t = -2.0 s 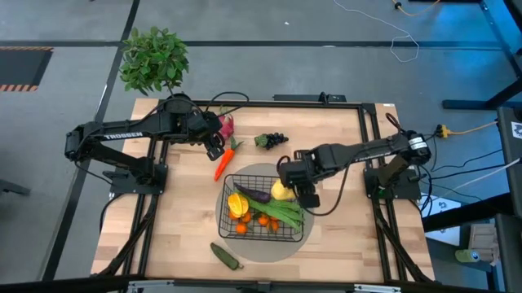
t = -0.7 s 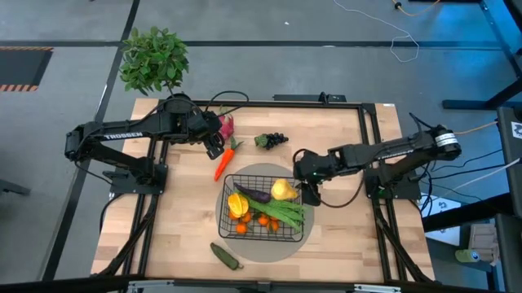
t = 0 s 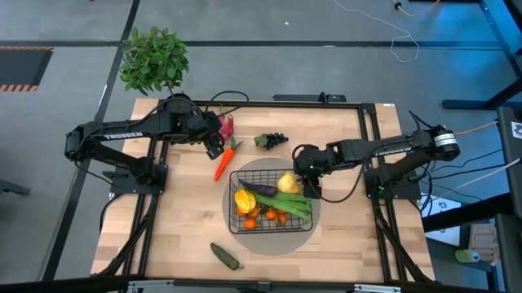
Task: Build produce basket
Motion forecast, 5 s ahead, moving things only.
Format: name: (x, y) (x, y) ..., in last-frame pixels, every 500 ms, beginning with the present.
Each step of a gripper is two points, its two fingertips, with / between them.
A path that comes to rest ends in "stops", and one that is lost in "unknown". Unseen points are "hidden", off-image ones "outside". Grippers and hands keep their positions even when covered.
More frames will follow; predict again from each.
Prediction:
robot's left gripper: (216, 128)/(220, 136) (216, 128)/(220, 136) (216, 128)/(221, 136) (216, 128)/(220, 136) (227, 128)/(232, 136) (259, 127)/(261, 134) (266, 134)/(269, 142) (268, 136)/(271, 145) (260, 136)/(263, 146) (257, 140)/(260, 149) (254, 140)/(257, 148)
robot's right gripper: (298, 182)/(298, 174) (308, 161)/(311, 153) (304, 169)/(306, 161) (298, 171)/(299, 163) (294, 149)/(295, 141) (308, 145)/(310, 137) stops

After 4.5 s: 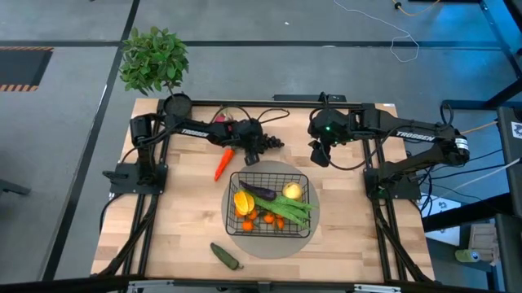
dark grape bunch: (268, 143) (267, 143) (267, 143) (246, 144) (249, 163) (250, 181) (245, 190) (241, 188) (239, 190) (240, 192) (242, 195)
robot's left gripper: (257, 140)/(260, 149) (254, 140)/(257, 148) (253, 146)/(254, 147) (248, 138)/(248, 138) (247, 142)/(247, 142) (250, 177)/(250, 177) (254, 185)/(253, 191) (239, 170)/(240, 176) (235, 180)/(237, 186) (248, 193)/(248, 199) (234, 183)/(236, 189)

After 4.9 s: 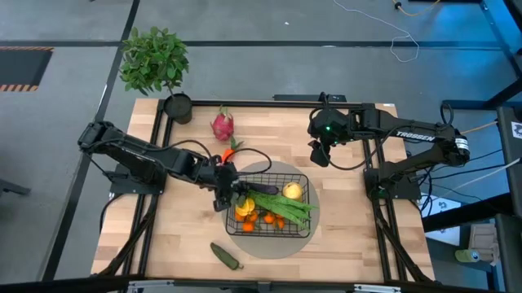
yellow star fruit: (245, 205) (248, 207) (251, 209) stops
dark grape bunch: (241, 195) (244, 197) (247, 200) stops
robot's left gripper: (233, 185)/(235, 191) (232, 179)/(234, 185) (244, 190)/(245, 196) (244, 202)/(244, 208) (245, 202)/(244, 209) (243, 199)/(242, 206) (245, 199)/(244, 205) (249, 204)/(247, 210) (249, 207)/(247, 213) (251, 208)/(250, 211) (258, 207)/(258, 207)

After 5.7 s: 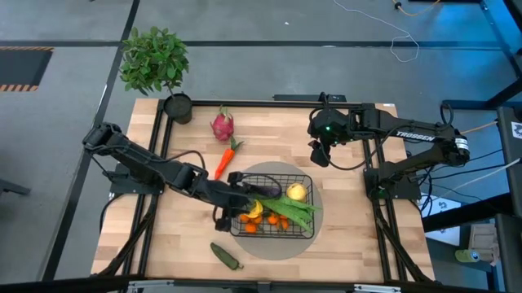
dark grape bunch: (248, 200) (248, 199) (247, 199) (249, 198) (261, 205) (268, 212) (268, 217) (272, 221) stops
robot's left gripper: (252, 205)/(250, 212) (251, 202)/(249, 214) (251, 202)/(250, 211) (254, 203)/(254, 204) (262, 214)/(262, 214) (274, 219)/(274, 219) (273, 218)/(270, 224) (275, 207)/(273, 215) (232, 160)/(235, 167) (217, 154)/(223, 160) (222, 159)/(228, 166)

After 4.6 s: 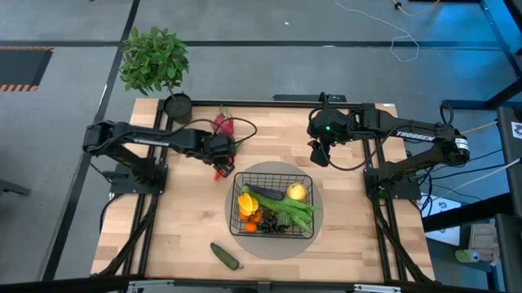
orange carrot: (226, 160) (226, 160) (226, 160) (226, 160) (225, 160) (227, 159) (244, 154) (259, 164) (264, 196) (267, 203) (265, 202)
robot's left gripper: (219, 155)/(225, 162) (225, 159)/(231, 166) (227, 160)/(233, 166) (223, 156)/(230, 163) (222, 161)/(229, 167) (217, 164)/(223, 169) (229, 152)/(231, 153) (257, 167)/(257, 170) (266, 201)/(266, 205) (262, 177)/(261, 188) (228, 132)/(231, 143)
robot's right gripper: (308, 145)/(311, 137) (308, 145)/(311, 137) (308, 145)/(311, 137) (308, 145)/(311, 137) (308, 145)/(311, 137) (308, 145)/(311, 137) (308, 145)/(311, 137) (311, 135)/(315, 127) (314, 121)/(319, 114) (313, 127)/(318, 120) (313, 129)/(318, 121)

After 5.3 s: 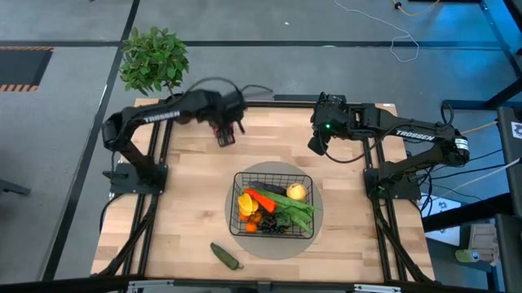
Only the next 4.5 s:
robot's left gripper: (226, 119)/(229, 129) (225, 105)/(229, 112) (229, 118)/(233, 124) (228, 120)/(232, 126) (227, 115)/(231, 122) (224, 116)/(229, 123) (227, 123)/(231, 130) (229, 126)/(230, 127) (229, 126)/(229, 126) (225, 115)/(226, 117)

